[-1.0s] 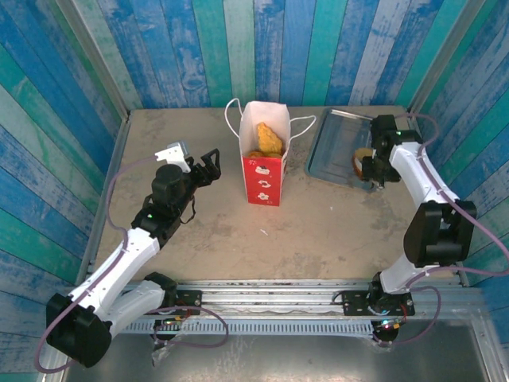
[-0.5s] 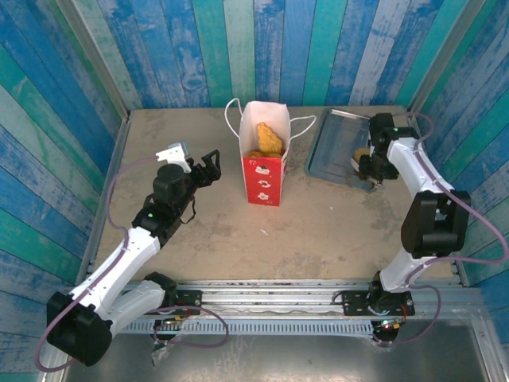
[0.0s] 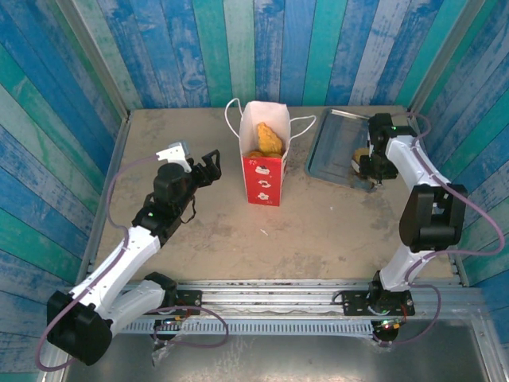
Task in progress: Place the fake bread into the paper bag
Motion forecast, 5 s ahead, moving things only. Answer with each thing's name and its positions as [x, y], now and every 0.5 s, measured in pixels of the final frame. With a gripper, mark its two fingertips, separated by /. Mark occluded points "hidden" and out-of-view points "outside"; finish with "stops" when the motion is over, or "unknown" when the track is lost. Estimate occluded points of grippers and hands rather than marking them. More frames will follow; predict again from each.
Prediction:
slice of fake bread: [363, 163] [363, 163] [361, 159] [354, 137] [347, 115] [315, 103] [266, 99] [264, 116] [266, 125] [266, 140] [266, 144]
metal tongs with white tips: [369, 169] [369, 169] [369, 166] [365, 155] [361, 143] [334, 137] [291, 134] [288, 143] [287, 149] [288, 147] [296, 127]
robot's left gripper: [194, 159]/[217, 152] [194, 159]/[217, 152] [193, 158]/[217, 151] [194, 153]/[219, 146] [222, 147]/[238, 141] [233, 147]/[246, 141] [237, 148]/[248, 143] [238, 148]/[247, 143] [237, 149]/[246, 144] [236, 149]/[245, 145] [228, 149]/[245, 142]
robot's right gripper: [366, 178]/[383, 178] [368, 178]/[382, 178] [369, 176]/[383, 176] [369, 173]/[382, 174] [364, 154]/[378, 155] [339, 137]/[353, 137] [289, 142]/[302, 138] [285, 152]/[299, 148] [285, 159]/[300, 153] [285, 157]/[303, 152] [291, 136]/[309, 131]

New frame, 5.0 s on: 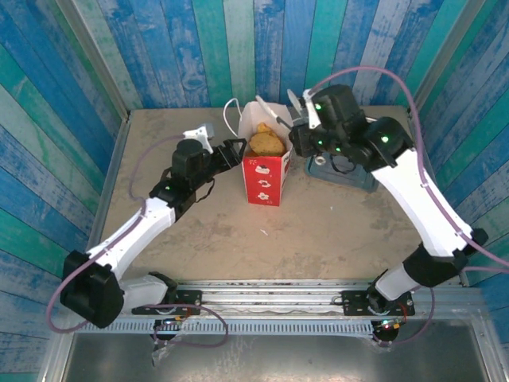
metal tongs with white tips: [296, 127] [342, 126] [366, 152] [360, 167] [347, 171] [345, 179] [347, 184] stops
robot's left gripper: [229, 149]/[245, 142] [197, 149]/[220, 141] [164, 164]/[187, 154] [159, 169]/[184, 157] [161, 168]/[186, 157] [162, 168]/[187, 157] [160, 168]/[185, 157] [159, 174]/[184, 161] [146, 184]/[172, 170] [143, 185]/[169, 175] [155, 179]/[181, 174]
robot's right gripper: [290, 137]/[309, 131] [344, 134]/[365, 132] [369, 164]/[388, 166] [348, 177]/[364, 180] [341, 176]/[356, 179] [338, 186]/[355, 189] [337, 190]/[360, 194] [355, 171]/[385, 178] [375, 188]/[407, 196] [358, 185]/[388, 187] [345, 173]/[373, 171]

